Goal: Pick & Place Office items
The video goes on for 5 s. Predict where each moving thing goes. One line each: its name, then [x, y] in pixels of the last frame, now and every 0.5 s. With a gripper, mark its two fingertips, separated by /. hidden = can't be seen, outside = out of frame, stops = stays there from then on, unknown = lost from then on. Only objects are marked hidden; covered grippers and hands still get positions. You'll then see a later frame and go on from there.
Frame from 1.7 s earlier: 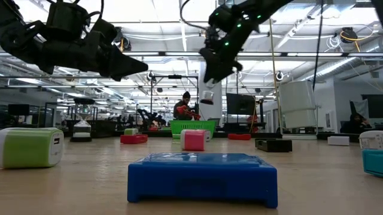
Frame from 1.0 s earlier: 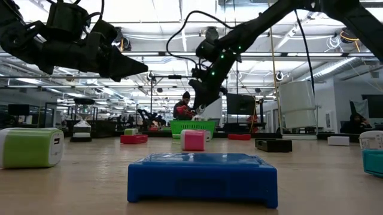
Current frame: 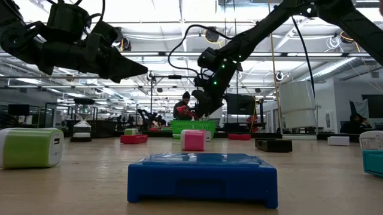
robot's left gripper: [148, 70]/[148, 69] [148, 70]/[148, 69] [148, 71]/[148, 70] [148, 74]/[147, 73] [149, 73]/[148, 72] [149, 78]/[149, 78] [171, 89]/[171, 89] [180, 83]/[181, 82] [179, 81]/[176, 76] [192, 100]/[188, 99] [201, 123]/[198, 130]
robot's right gripper: [202, 115]/[208, 115] [198, 113]/[206, 112] [197, 108]/[207, 106] [192, 83]/[197, 81] [213, 74]/[213, 74] [239, 61]/[239, 61] [242, 63]/[242, 63] stops

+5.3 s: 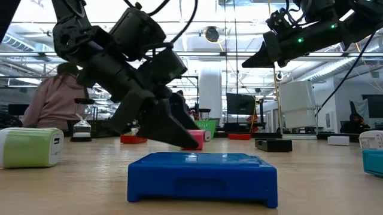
pink USB charger: [193, 140] [191, 140] [192, 140] [192, 140] [192, 140] [192, 133] [193, 108] [195, 101] [201, 98] [206, 96] [209, 100]
robot's left gripper: [204, 138]/[197, 147] [201, 141]/[198, 147] [198, 139]/[193, 149] [195, 139]/[191, 146] [193, 141]/[189, 147] [191, 134]/[190, 141] [192, 105]/[195, 114] [194, 99]/[197, 107] [203, 97]/[206, 104] stops
robot's right gripper: [242, 64]/[242, 64] [242, 64]/[242, 64] [242, 64]/[243, 64] [243, 64]/[243, 64] [243, 64]/[243, 64] [243, 65]/[243, 65] [228, 88]/[229, 90] [216, 90]/[221, 106] [210, 87]/[213, 106] [204, 87]/[208, 107] [201, 91]/[203, 101]

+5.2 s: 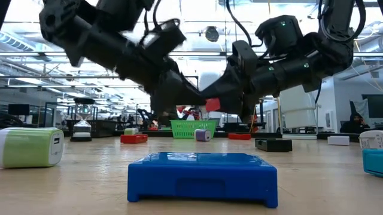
pink USB charger: [211, 103] [229, 93] hidden hidden hidden hidden hidden hidden hidden hidden hidden
robot's left gripper: [202, 90]/[207, 99] [185, 76]/[187, 80] [180, 86]/[180, 86] [179, 88]/[179, 89] stops
robot's right gripper: [203, 98]/[205, 107] [222, 84]/[224, 92] [286, 33]/[285, 45] outside outside outside outside outside outside outside outside

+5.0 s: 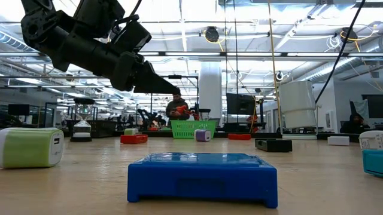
small red stapler: [134, 139] [134, 139] [134, 139] [134, 139] [134, 139] [134, 139] [134, 139] [133, 139] [135, 139] [131, 94] [110, 90]
robot's left gripper: [179, 90]/[179, 90] [180, 89]/[180, 89] [169, 90]/[168, 91] [148, 92]/[149, 91] [151, 101]/[160, 100] [139, 125]/[156, 127] [132, 135]/[149, 138] [124, 141]/[135, 146] [128, 142]/[134, 145] [127, 96]/[133, 96] [105, 86]/[113, 87]
robot's right gripper: outside [295, 26]/[295, 26] [248, 44]/[248, 44] [246, 54]/[246, 54] [242, 51]/[242, 51] [238, 51]/[238, 51] stops

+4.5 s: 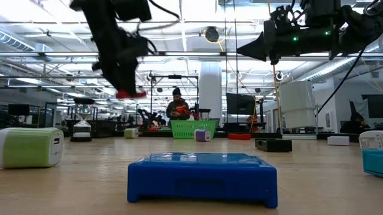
small red stapler: [131, 94] [110, 90] [98, 107] [95, 120] hidden hidden hidden hidden hidden hidden hidden
robot's left gripper: [127, 96]/[133, 96] [105, 86]/[113, 87] [95, 110]/[103, 111] [94, 122]/[102, 123] [92, 126]/[100, 127] [90, 127]/[99, 128] [86, 128]/[98, 130] [93, 111]/[97, 112] [135, 69]/[136, 69] [160, 60]/[161, 59] [146, 58]/[146, 58]
robot's right gripper: [237, 49]/[237, 49] [237, 50]/[237, 50] [237, 50]/[237, 50] [237, 50]/[237, 50] [237, 50]/[237, 50] [237, 50]/[237, 50] [237, 50]/[237, 50] [237, 51]/[237, 51] [237, 53]/[237, 53] [237, 54]/[237, 54] [237, 60]/[237, 60]

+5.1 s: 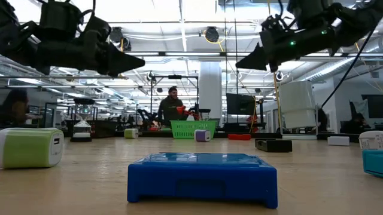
white USB charger: [373, 142] [373, 142] [373, 142] [373, 142] [373, 142] [373, 142] [373, 142] [373, 142] [373, 142] [371, 142] [378, 99]
robot's right gripper: [236, 64]/[236, 64] [243, 79]/[243, 79] [256, 76]/[258, 78] [272, 65]/[272, 65] [273, 62]/[273, 63] [285, 79]/[283, 80] [304, 103]/[293, 104] outside/[369, 95] outside/[374, 128] outside/[375, 144] outside

